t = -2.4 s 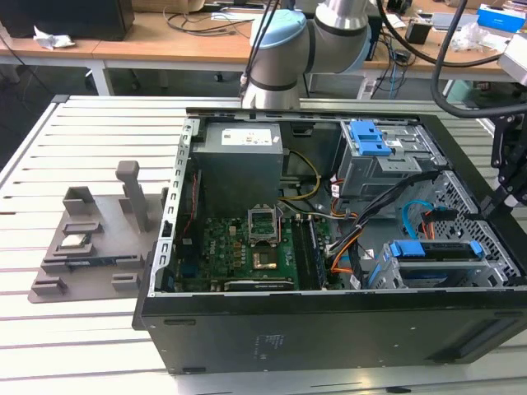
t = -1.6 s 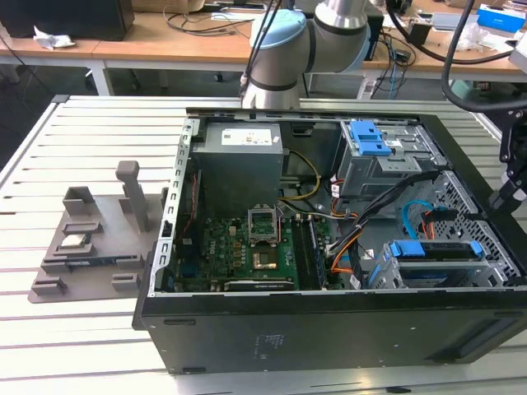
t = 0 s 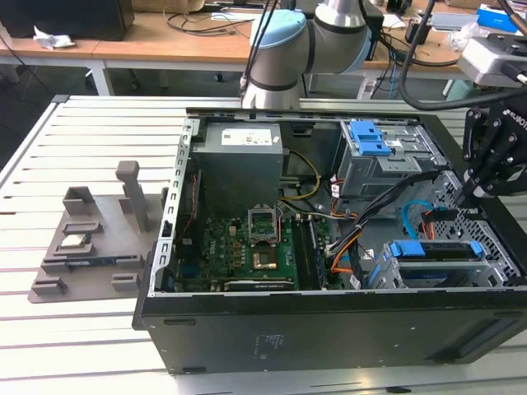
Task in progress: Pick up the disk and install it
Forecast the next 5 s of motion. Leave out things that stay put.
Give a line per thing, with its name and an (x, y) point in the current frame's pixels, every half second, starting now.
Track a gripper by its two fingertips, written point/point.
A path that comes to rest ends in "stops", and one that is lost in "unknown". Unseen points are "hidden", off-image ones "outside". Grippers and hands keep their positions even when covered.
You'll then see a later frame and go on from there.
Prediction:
black two-finger gripper: (456, 201)/(460, 207) (452, 196)/(464, 213) (447, 194)/(464, 217) (442, 199)/(457, 219) (440, 205)/(452, 221) (440, 211)/(447, 222) (440, 213)/(445, 222) (440, 214)/(445, 222) (439, 217)/(444, 225) (440, 221)/(445, 229) (442, 225)/(447, 232)

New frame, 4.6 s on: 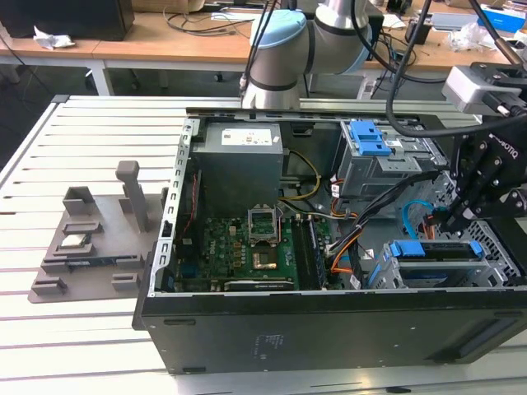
black power connector with red and orange wires: (436, 223) (437, 225) (438, 226) (439, 228) (440, 229) stops
black two-finger gripper: (441, 222)/(445, 230) (442, 225)/(447, 233) (444, 229)/(448, 236) (445, 233)/(450, 240) (445, 235)/(450, 242) (445, 237)/(450, 244) (446, 239)/(451, 245) (446, 240)/(451, 247) (446, 241)/(451, 248) (447, 240)/(452, 247) (449, 233)/(456, 242)

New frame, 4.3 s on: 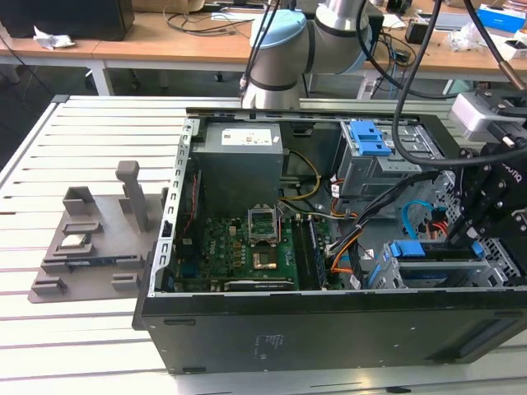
black two-finger gripper: (445, 242)/(450, 249) (448, 236)/(454, 244) (451, 230)/(458, 240) (453, 224)/(462, 236) (456, 217)/(466, 230) (460, 207)/(469, 219) (463, 196)/(472, 207) (466, 189)/(475, 200) (466, 188)/(475, 198) (465, 187)/(474, 197) (460, 188)/(468, 197)

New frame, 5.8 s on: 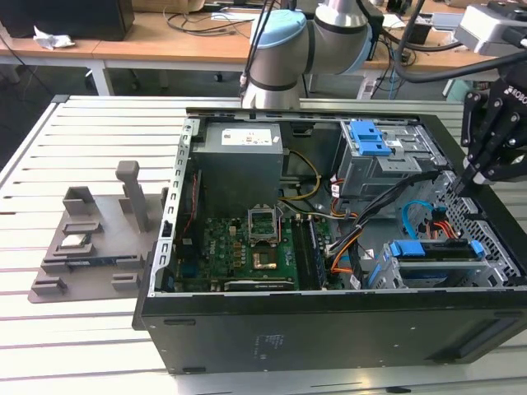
black two-finger gripper: (452, 188)/(459, 196) (441, 188)/(448, 196) (435, 186)/(446, 200) (431, 183)/(449, 206) (429, 195)/(443, 217) (427, 206)/(439, 226) (428, 213)/(438, 230) (429, 220)/(438, 234) (430, 226)/(437, 237) (431, 233)/(437, 241) (432, 235)/(437, 243)

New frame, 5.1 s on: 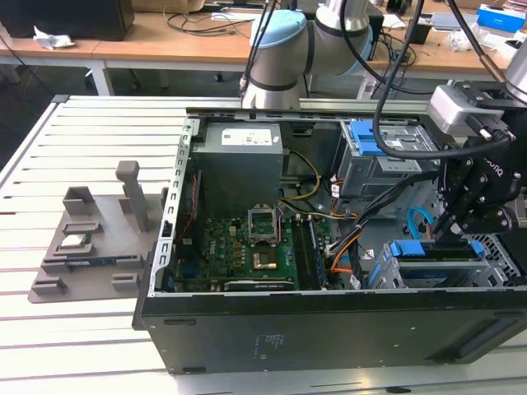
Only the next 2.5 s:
black two-finger gripper: (432, 235)/(437, 243) (432, 238)/(437, 245) (431, 238)/(438, 247) (431, 236)/(441, 248) (436, 220)/(445, 231) (441, 204)/(450, 215)

